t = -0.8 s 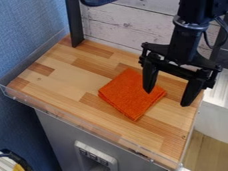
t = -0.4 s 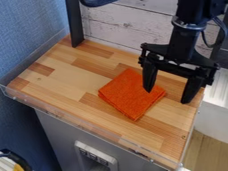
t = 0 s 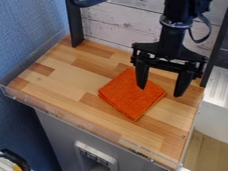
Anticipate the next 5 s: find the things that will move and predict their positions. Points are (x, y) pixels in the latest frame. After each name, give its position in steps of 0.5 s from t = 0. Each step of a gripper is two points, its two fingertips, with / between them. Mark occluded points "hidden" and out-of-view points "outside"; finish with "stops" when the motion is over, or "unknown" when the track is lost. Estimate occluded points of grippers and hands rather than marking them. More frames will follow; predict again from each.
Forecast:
orange folded cloth: (132, 94) (132, 94) (132, 94) (132, 94) (132, 94) (132, 94) (132, 94) (132, 94) (132, 94) (136, 96) (139, 99)
black robot gripper: (142, 89)/(176, 97) (133, 80)/(165, 85) (125, 73)/(156, 76) (119, 69)/(150, 72) (122, 60)/(148, 62) (127, 67)/(145, 69) (133, 86)/(141, 86) (136, 99)/(139, 99) (136, 101)/(139, 101) (139, 103)/(142, 104) (142, 106)/(146, 106)

